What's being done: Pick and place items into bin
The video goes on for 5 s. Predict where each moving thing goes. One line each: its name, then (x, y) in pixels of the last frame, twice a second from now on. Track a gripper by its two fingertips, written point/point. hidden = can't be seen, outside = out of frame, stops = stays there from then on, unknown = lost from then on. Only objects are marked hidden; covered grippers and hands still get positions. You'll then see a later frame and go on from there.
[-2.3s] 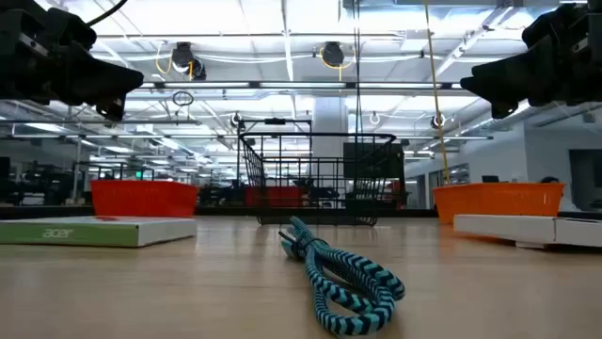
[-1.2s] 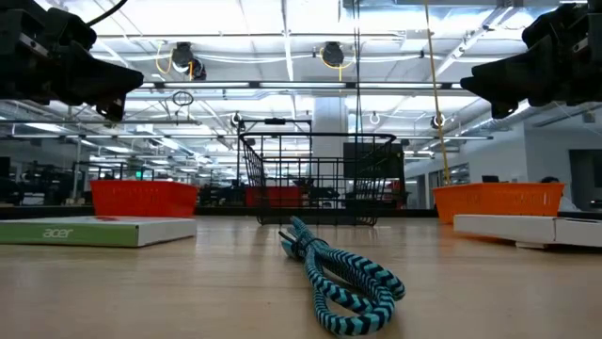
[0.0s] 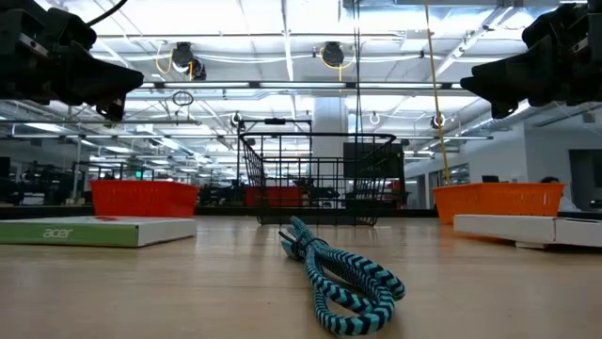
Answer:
robot's left gripper: (143, 79)/(140, 77) (143, 79)/(140, 77) (143, 79)/(140, 77) (153, 75)/(151, 74) (152, 53)/(150, 50) (149, 38)/(147, 36) (143, 17)/(141, 14) (146, 26)/(144, 23) stops
robot's right gripper: (470, 89)/(460, 98) (470, 89)/(460, 98) (470, 62)/(461, 81) (476, 61)/(465, 82) (450, 39)/(440, 61) (437, 33)/(437, 58) (516, 33)/(523, 52) outside outside outside outside

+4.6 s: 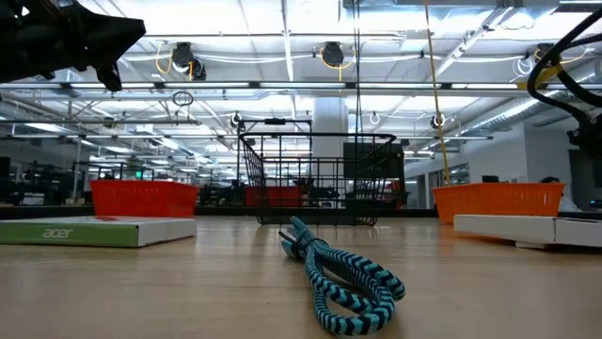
grey bundled cable: hidden hidden hidden hidden (513, 78) (388, 51) (325, 46) (299, 40) (279, 37) (280, 43) (279, 43)
robot's left gripper: (146, 26)/(144, 23) (146, 26)/(144, 23) (147, 30)/(143, 23) (154, 51)/(141, 27) (160, 68)/(148, 44) (174, 72)/(163, 47) (202, 59)/(191, 31) (237, 56)/(226, 28) (277, 45)/(270, 17) (296, 57)/(295, 31) (295, 52)/(294, 44)
robot's right gripper: outside outside outside (587, 159)/(588, 162) (461, 55)/(461, 58) (375, 23)/(374, 25) (306, 4)/(306, 6) (277, 7)/(277, 9) stops

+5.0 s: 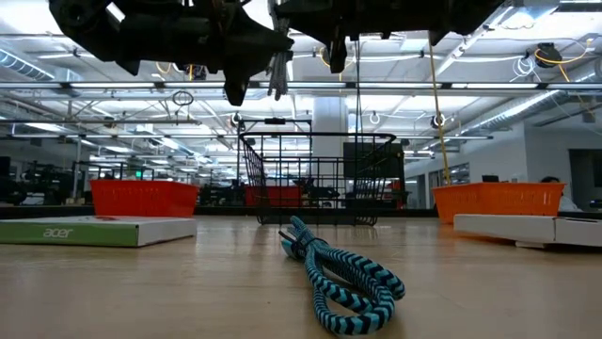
grey bundled cable: (279, 43) (276, 40) (248, 43) (207, 89) (177, 124) (162, 143) hidden hidden hidden hidden hidden
robot's left gripper: (295, 52)/(294, 44) (288, 53)/(288, 49) (257, 58)/(258, 54) (210, 104)/(212, 101) (176, 141)/(179, 139) (164, 163)/(169, 160) (162, 179)/(171, 177) (171, 177)/(188, 168) (212, 142)/(222, 125) (217, 126)/(222, 107) (217, 118)/(220, 99)
robot's right gripper: (275, 9)/(275, 12) outside/(274, 1) outside/(295, 22) outside/(323, 17) outside outside outside outside outside outside/(337, 42) (313, 36)/(327, 90)

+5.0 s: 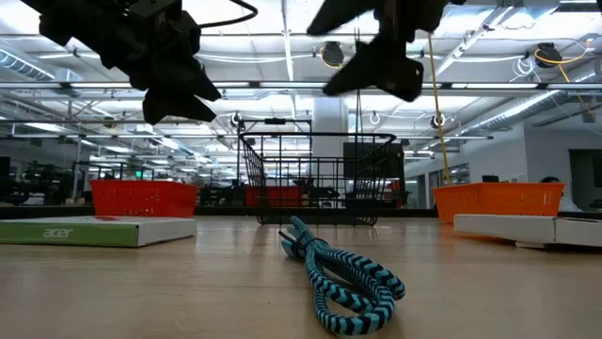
teal and black braided cable: (342, 277) (342, 277) (342, 277) (363, 273) (441, 248) (405, 187) (350, 94) (301, 17) (271, 8) (251, 2) (247, 3)
robot's left gripper: (217, 118)/(220, 99) (212, 113)/(212, 94) (211, 112)/(211, 94) (210, 109)/(208, 90) (209, 109)/(207, 90) (210, 108)/(208, 90) (224, 85)/(222, 61) (226, 3)/outside outside outside outside
robot's right gripper: (313, 36)/(327, 90) (302, 139)/(331, 176) (282, 196)/(318, 221) (269, 232)/(304, 251) (305, 251)/(308, 252) (283, 131)/(283, 131) outside outside outside outside outside

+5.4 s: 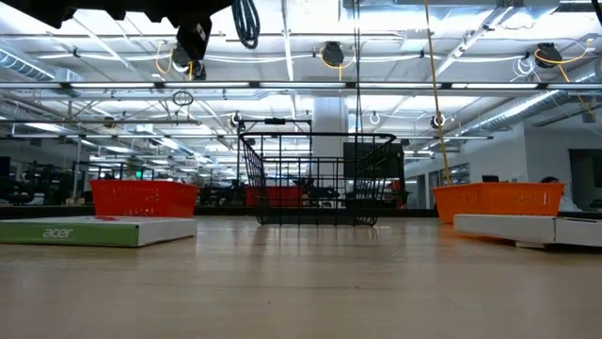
teal and black braided cable: (244, 4) (214, 30) (184, 65) (167, 103) (158, 143) (159, 169) (162, 186) stops
robot's left gripper: outside (228, 26)/(228, 22) (192, 64)/(193, 61) (163, 129)/(166, 126) (161, 154)/(166, 151) (162, 179)/(170, 175) (167, 175)/(182, 166) (179, 134)/(189, 120) (203, 66)/(202, 43) (230, 67)/(222, 34) (286, 102)/(284, 73)
robot's right gripper: outside outside outside outside outside outside outside outside (431, 58)/(436, 67) (537, 119)/(546, 121) outside

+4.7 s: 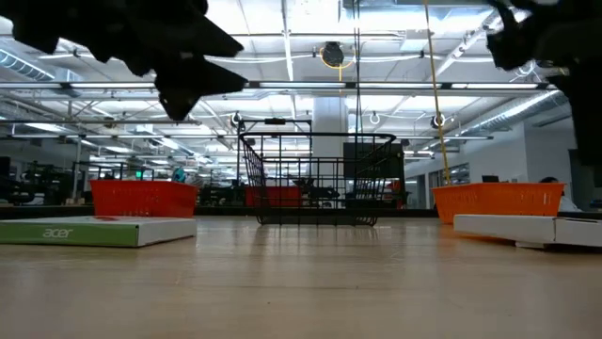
flat white cardboard box: (538, 231) (538, 231) (538, 231) (508, 232) (485, 233) (485, 233) (485, 233) (478, 233) (462, 210) (445, 194) (432, 187)
robot's left gripper: (249, 82)/(242, 49) (311, 124)/(312, 103) (360, 141)/(361, 140) (359, 174)/(359, 174) (356, 183)/(356, 182) (356, 186)/(356, 185) (403, 222)/(403, 222) (404, 234)/(404, 233) (403, 242)/(404, 241) (407, 240)/(407, 240) (416, 230)/(416, 230)
robot's right gripper: (589, 163)/(597, 157) outside outside (542, 222)/(550, 222) (486, 207)/(492, 209) (532, 212)/(533, 213) (553, 234)/(553, 234) (506, 239)/(506, 239) (472, 202)/(472, 202) (453, 175)/(453, 175) (428, 146)/(428, 146)

